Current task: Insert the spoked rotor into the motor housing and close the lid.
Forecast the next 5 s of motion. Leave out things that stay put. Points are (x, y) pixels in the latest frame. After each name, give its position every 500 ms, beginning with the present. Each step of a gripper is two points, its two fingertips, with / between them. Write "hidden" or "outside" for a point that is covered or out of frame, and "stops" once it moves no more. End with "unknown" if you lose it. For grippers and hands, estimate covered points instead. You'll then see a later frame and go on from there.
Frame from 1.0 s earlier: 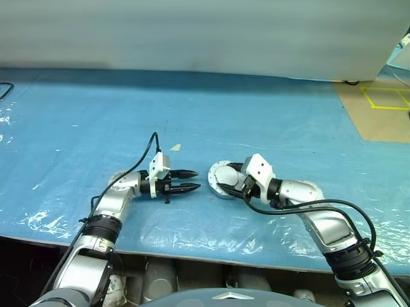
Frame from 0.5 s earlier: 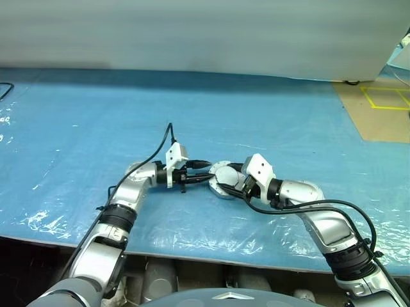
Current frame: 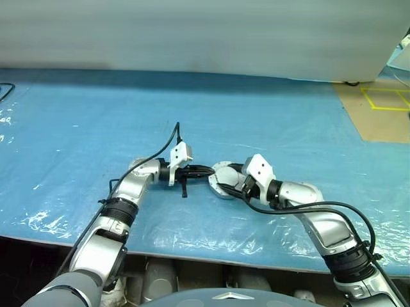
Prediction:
round silver motor housing: (226, 179) (226, 180) (226, 180) (222, 175) (217, 166) (234, 140) (227, 141) (222, 144) (217, 136) (179, 122) (139, 120)
left gripper: (215, 172)/(213, 170) (215, 172)/(213, 171) (215, 171)/(213, 170) (210, 164)/(209, 164) (204, 153)/(203, 155) (216, 143)/(215, 148) (229, 139)/(224, 146) (227, 139)/(223, 146) (218, 131)/(215, 139) (178, 116)/(178, 124) (138, 110)/(137, 118)
right gripper: (217, 184)/(227, 165) (220, 183)/(228, 174) (225, 183)/(229, 185) (229, 174)/(231, 180) (231, 162)/(232, 169) (248, 139)/(247, 149) (242, 141)/(241, 151) (237, 143)/(237, 152) (252, 130)/(248, 143) (263, 118)/(257, 131) (254, 123)/(248, 134)

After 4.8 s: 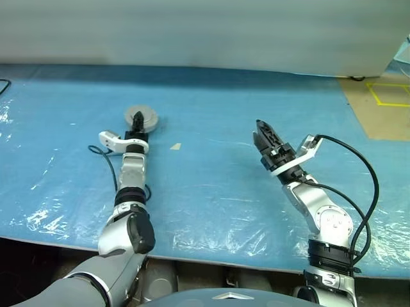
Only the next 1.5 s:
round silver motor housing: (141, 119) (137, 122) (133, 126) (130, 127)
left gripper: (139, 111)/(142, 120) (137, 107)/(129, 115) (134, 103)/(116, 109) (155, 107)/(132, 106)
right gripper: (257, 120)/(253, 132) (249, 128)/(240, 137) (241, 137)/(228, 142) (234, 141)/(220, 148)

